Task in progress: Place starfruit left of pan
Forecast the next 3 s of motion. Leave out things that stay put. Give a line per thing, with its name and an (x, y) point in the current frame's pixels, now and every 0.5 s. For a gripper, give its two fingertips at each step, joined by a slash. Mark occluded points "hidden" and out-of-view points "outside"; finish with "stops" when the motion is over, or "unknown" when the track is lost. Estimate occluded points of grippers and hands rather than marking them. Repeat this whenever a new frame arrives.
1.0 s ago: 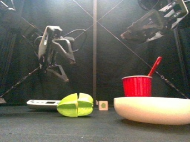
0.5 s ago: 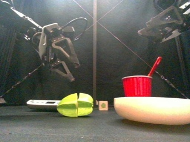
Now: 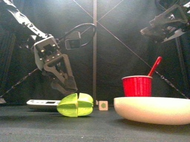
green starfruit: (75, 105) (75, 105) (75, 105) (76, 104) (71, 95) (31, 91) (25, 100)
left gripper: (75, 92)/(70, 97) (72, 101)/(69, 101) (68, 111)/(67, 106) (70, 112)/(69, 106) (63, 102)/(64, 96) (7, 98)/(30, 92) (2, 106)/(25, 101)
right gripper: (140, 31)/(142, 34) (141, 32)/(142, 35) (141, 33)/(143, 36) (141, 33)/(143, 36) (141, 33)/(142, 36) (141, 34)/(142, 36) (141, 36)/(142, 39)

